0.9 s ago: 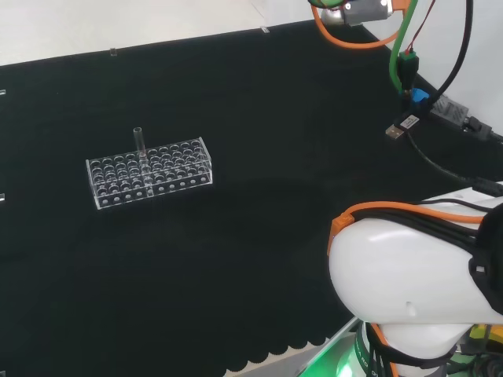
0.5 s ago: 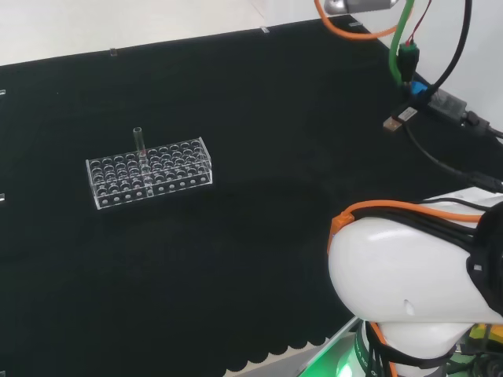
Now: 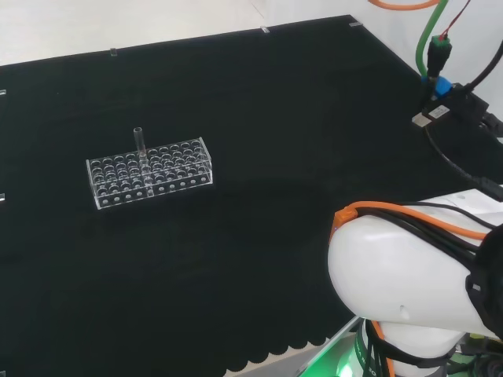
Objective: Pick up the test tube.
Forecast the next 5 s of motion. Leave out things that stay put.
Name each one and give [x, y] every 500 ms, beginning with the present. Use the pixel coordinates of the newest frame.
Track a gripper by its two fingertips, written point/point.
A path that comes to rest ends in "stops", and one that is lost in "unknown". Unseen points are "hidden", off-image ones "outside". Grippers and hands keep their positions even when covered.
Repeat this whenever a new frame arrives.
robot gripper: outside outside outside [237, 13]/[234, 0] [207, 42]/[205, 3] [180, 71]/[177, 34] [160, 93]/[156, 60] [141, 113]/[136, 86] [127, 130]/[119, 104] [133, 138]/[124, 114] [140, 146]/[130, 123]

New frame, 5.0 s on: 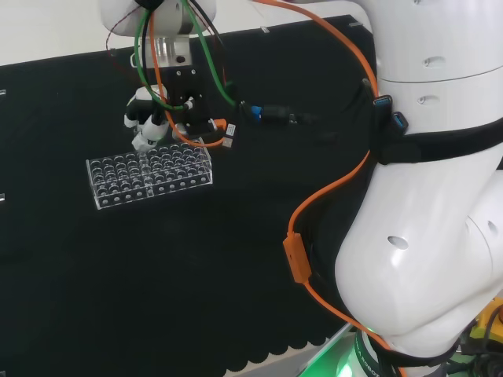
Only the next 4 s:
clear test tube: [143, 160] [143, 160] [143, 160] [143, 160] [143, 160] [143, 160] [143, 158] [141, 151] [138, 134]
robot gripper: [140, 146]/[130, 123] [137, 149]/[127, 128] [135, 150]/[126, 133] [137, 148]/[128, 134] [137, 145]/[132, 133] [135, 145]/[133, 134] [133, 143]/[131, 131] [132, 135]/[129, 123] [129, 116]/[126, 104]

